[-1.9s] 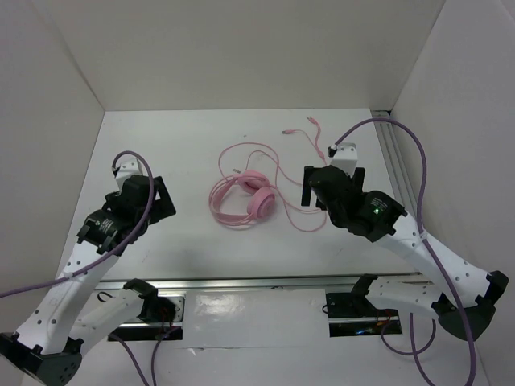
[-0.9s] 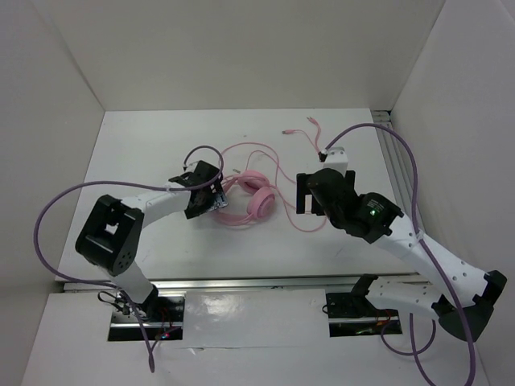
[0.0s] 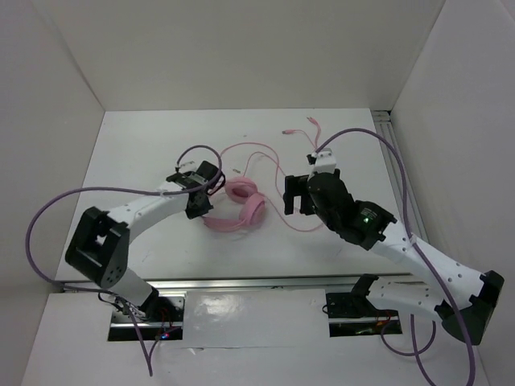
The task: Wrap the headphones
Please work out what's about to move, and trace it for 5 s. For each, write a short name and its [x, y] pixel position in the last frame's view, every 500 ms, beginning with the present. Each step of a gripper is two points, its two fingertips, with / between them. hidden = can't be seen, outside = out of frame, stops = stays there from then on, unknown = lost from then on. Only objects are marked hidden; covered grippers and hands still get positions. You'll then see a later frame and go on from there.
pink headphones with cable: [236, 204] [195, 151] [185, 142] [185, 145] [180, 154] [207, 171] [239, 200] [257, 221] [259, 226] [255, 222] [250, 220]
robot's left gripper: [198, 213]/[198, 213] [141, 148]/[141, 148] [131, 148]/[131, 148] [134, 152]/[134, 152] [131, 160]/[131, 160] [168, 160]/[168, 160] [205, 174]/[205, 174] [231, 190]/[231, 190] [235, 196]/[235, 196] [225, 187]/[225, 187] [221, 184]/[221, 184]
robot's right gripper: [284, 196]/[313, 191] [258, 204]/[278, 187] [252, 184]/[265, 173] [248, 181]/[248, 181] [244, 189]/[244, 189] [265, 186]/[265, 186] [273, 184]/[273, 184] [275, 183]/[275, 183] [272, 180]/[273, 179] [268, 171]/[270, 169] [247, 182]/[254, 173]

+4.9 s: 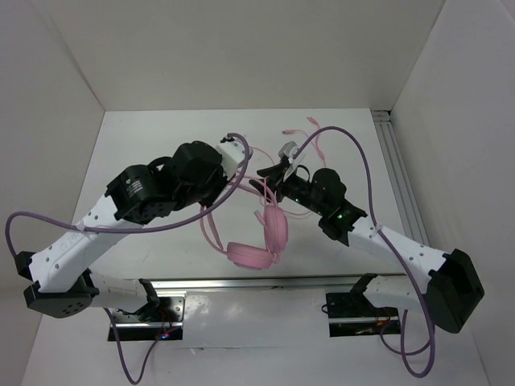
pink headphones with cable: [249, 225] [256, 189] [244, 143] [218, 119] [222, 149] [236, 190] [248, 227] [248, 196] [244, 163] [233, 150] [221, 136]
robot's left gripper: [221, 186]/[221, 186] [218, 165]/[218, 165] [192, 130]/[192, 130] [164, 106]/[164, 106] [191, 163]/[191, 163] [207, 186]/[207, 186] [216, 200]/[216, 200] [214, 170]/[214, 170] [196, 146]/[196, 146] [194, 146]/[194, 146] [173, 136]/[173, 136]
robot's right gripper: [249, 181]/[256, 172] [248, 177]/[254, 169] [230, 177]/[231, 176] [229, 207]/[229, 207] [241, 188]/[241, 188] [271, 172]/[273, 171] [289, 135]/[292, 134] [284, 153]/[297, 147] [276, 178]/[283, 170] [244, 187]/[249, 179] [232, 189]/[232, 189]

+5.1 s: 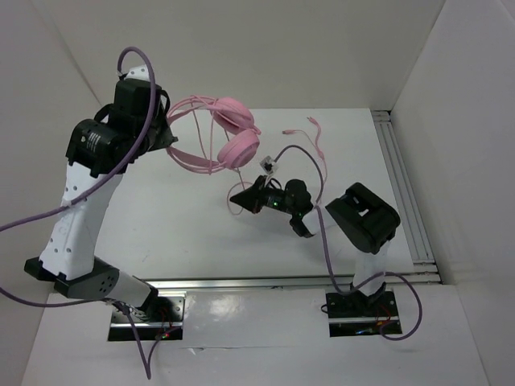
pink headphones with cable: [219, 133] [215, 143] [227, 181] [226, 208] [240, 215] [247, 199] [248, 186] [251, 163] [232, 114] [217, 119] [224, 178]
robot's left gripper: [168, 133]/[168, 133] [167, 143]/[167, 143] [184, 174]/[184, 174] [192, 188]/[192, 188] [207, 192]/[207, 192] [209, 162]/[209, 162] [201, 160]/[201, 160] [205, 148]/[205, 148] [177, 103]/[177, 103] [174, 121]/[174, 121] [186, 171]/[186, 171]
robot's right gripper: [230, 198]/[230, 198] [205, 223]/[205, 223] [240, 202]/[240, 201] [261, 168]/[265, 165] [278, 142]/[280, 141] [243, 156]/[243, 155] [233, 162]/[233, 162] [227, 187]/[229, 186] [230, 210]/[231, 210] [220, 228]/[220, 228] [233, 186]/[233, 186]

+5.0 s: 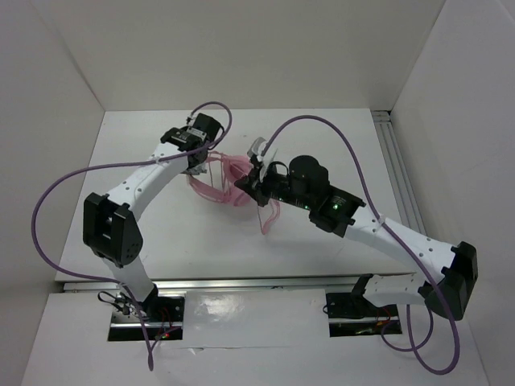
pink headphones with cable: [224, 179] [236, 190] [238, 195] [236, 200] [262, 209] [267, 204] [256, 191] [249, 177] [244, 172] [236, 168] [224, 128]
robot's left gripper: [188, 172]/[188, 172] [204, 184]/[204, 184] [200, 181]/[200, 181] [201, 185]/[201, 185] [231, 195]/[231, 195] [231, 171]/[231, 171] [215, 162]/[215, 162] [202, 158]/[202, 158] [195, 156]/[195, 156] [186, 156]/[186, 156] [173, 125]/[173, 125]
robot's right gripper: [235, 183]/[235, 183] [264, 171]/[264, 171] [256, 176]/[256, 176] [270, 160]/[270, 160] [270, 146]/[270, 146] [254, 157]/[257, 154] [228, 178]/[231, 174] [225, 188]/[228, 183] [226, 195]/[229, 190] [229, 199]/[230, 198] [228, 220]/[229, 219]

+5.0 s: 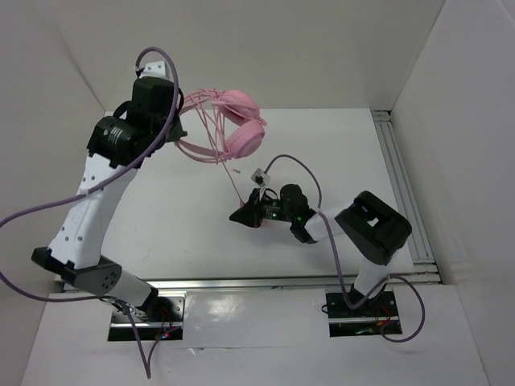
pink headphones with cable: [224, 125] [215, 161] [230, 198] [244, 227] [247, 230] [244, 225] [249, 205] [213, 169] [171, 146] [170, 154] [170, 159]
robot's left gripper: [175, 126]/[175, 126] [174, 156]/[174, 156] [196, 195]/[196, 195] [216, 204]/[216, 204] [218, 205]/[218, 205] [214, 205]/[214, 205] [216, 194]/[216, 194] [176, 173]/[176, 173] [140, 161]/[140, 161] [144, 173]/[144, 173] [127, 172]/[144, 153]
robot's right gripper: [230, 217]/[230, 216] [225, 223]/[226, 221] [249, 206]/[250, 205] [263, 192]/[270, 185] [269, 182]/[279, 174] [267, 183]/[285, 171] [269, 174]/[299, 163] [262, 187]/[291, 175] [256, 199]/[282, 186] [251, 210]/[275, 195] [245, 211]/[270, 195]

